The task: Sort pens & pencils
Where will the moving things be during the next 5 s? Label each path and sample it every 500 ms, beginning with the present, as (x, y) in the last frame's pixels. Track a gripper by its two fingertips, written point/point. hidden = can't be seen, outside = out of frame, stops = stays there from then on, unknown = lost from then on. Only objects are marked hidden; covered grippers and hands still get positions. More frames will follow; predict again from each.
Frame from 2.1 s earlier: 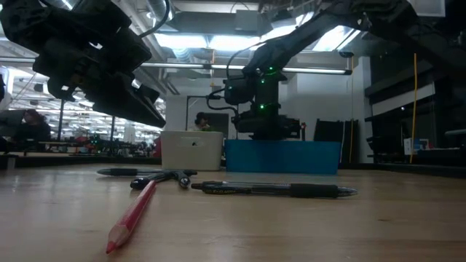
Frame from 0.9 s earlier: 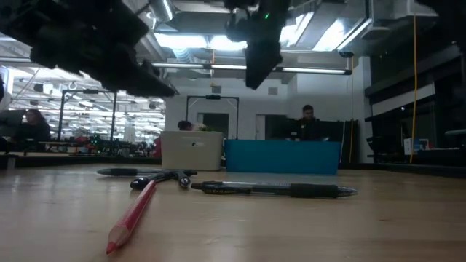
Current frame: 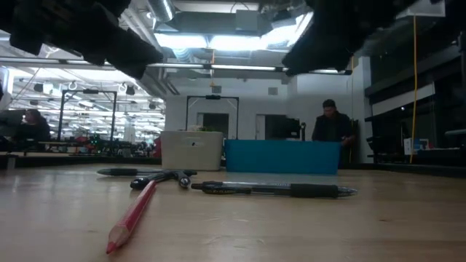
red pencil: (131, 217) (131, 217) (131, 217) (131, 217) (131, 217) (126, 217) (117, 217) (110, 217) (110, 217) (112, 217) (121, 218)
robot's left gripper: (161, 56)/(154, 51) (168, 66)/(156, 63) (162, 126)/(147, 131) (171, 134)/(155, 140) (164, 136)/(147, 142) (151, 162)/(131, 168) (160, 168)/(141, 174) (146, 201)/(126, 206) (134, 205)/(112, 211) (108, 219)/(84, 222) (100, 222)/(85, 224)
robot's right gripper: (283, 65)/(286, 74) (291, 67)/(292, 78) (312, 52)/(308, 68) stops

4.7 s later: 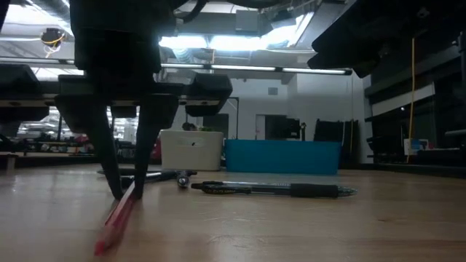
red pencil: (117, 218) (123, 217) (131, 215) (150, 193) (187, 121) (227, 36) (249, 32) (260, 32) (268, 39) (272, 43) (272, 44)
black gel pen: (146, 178) (144, 178) (141, 178) (137, 178) stops
robot's left gripper: (98, 222)/(82, 224) (99, 222)/(89, 223) (108, 216)/(102, 217) (128, 174)/(123, 175) (169, 130)/(166, 130) (220, 38)/(218, 38) (247, 33)/(246, 32) (256, 44)/(255, 44) (262, 56)/(261, 55) stops
robot's right gripper: (314, 50)/(309, 66) (314, 49)/(309, 66) (314, 50)/(309, 66) (319, 48)/(313, 63) (333, 41)/(326, 56) (336, 40)/(330, 54) (341, 36)/(336, 49) (321, 44)/(320, 55) (295, 63)/(302, 67) (276, 49)/(284, 54) (272, 34)/(280, 40)

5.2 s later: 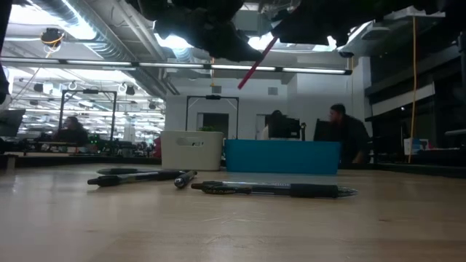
red pencil: (272, 44) (270, 46) (269, 47) (273, 58) (279, 70) (283, 73) (286, 77) (289, 85) (294, 93) (292, 113) (287, 121)
robot's left gripper: (261, 56)/(260, 55) (260, 55)/(259, 54) (260, 57)/(259, 57) (250, 82)/(249, 82) (229, 96)/(227, 96) (242, 73)/(238, 70) (216, 68)/(214, 65) (201, 67)/(198, 66) (201, 68)/(198, 66) (198, 75)/(195, 73) (196, 79)/(193, 77)
robot's right gripper: (272, 35)/(280, 40) (266, 40)/(272, 45) (269, 42)/(269, 42) (273, 50)/(274, 51) (281, 66)/(282, 66) (281, 60)/(282, 61) (285, 73)/(286, 73) (287, 80)/(287, 81) (291, 90)/(292, 90) (290, 114)/(290, 114) (287, 129)/(287, 129)

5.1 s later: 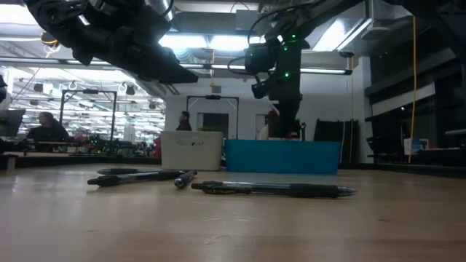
robot's left gripper: (196, 79)/(193, 78) (195, 81)/(192, 80) (195, 81)/(192, 80) (191, 91)/(190, 90) (161, 59)/(158, 56) (143, 49)/(139, 46) (144, 50)/(140, 47) stops
robot's right gripper: (286, 132)/(286, 132) (275, 132)/(276, 133) (269, 131)/(272, 132) (270, 116)/(272, 117) (272, 89)/(274, 91) (274, 82)/(276, 87) (287, 123)/(288, 128) (297, 157)/(296, 158) (293, 160)/(292, 161) (301, 164)/(300, 165) (309, 217)/(308, 212)

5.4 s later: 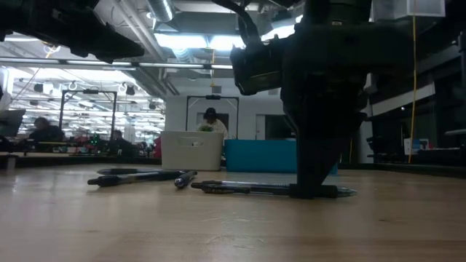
black gel pen: (274, 189) (262, 132) (251, 75) (243, 32) (236, 21) (222, 27) (208, 29) (195, 32) (192, 33) stops
robot's left gripper: (143, 52)/(140, 50) (143, 52)/(140, 50) (144, 51)/(140, 48) (145, 33)/(141, 30) (163, 29)/(159, 24) (187, 42)/(185, 38) (191, 45)/(189, 41) (190, 43)/(187, 39) (187, 40)/(182, 34) (186, 39)/(182, 34) (189, 47)/(186, 42)
robot's right gripper: (312, 220)/(311, 218) (290, 202)/(289, 201) (246, 70)/(248, 70) (254, 48)/(256, 49) (242, 47)/(244, 49) (226, 46)/(227, 48) (207, 51)/(208, 53) (187, 54)/(188, 55) stops

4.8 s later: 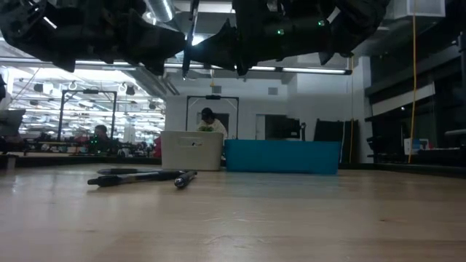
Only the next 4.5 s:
black gel pen: (191, 33) (190, 33) (171, 57) (106, 152) (70, 167) (42, 178) stops
black gel pen: (134, 178) (134, 178) (134, 178) (135, 178) (140, 178) stops
robot's left gripper: (188, 44)/(185, 39) (186, 41)/(181, 36) (185, 43)/(180, 38) (184, 47)/(180, 42) (183, 56)/(178, 52) (162, 112)/(159, 110) (144, 151)/(141, 150) (136, 156)/(132, 153) (134, 183)/(130, 183) (135, 183)/(134, 183)
robot's right gripper: (188, 54)/(188, 55) (187, 54)/(188, 55) (187, 54)/(187, 54) (188, 55)/(188, 55) (191, 72)/(191, 74) (194, 80)/(195, 81) (200, 77)/(201, 78) (203, 81)/(203, 82) stops

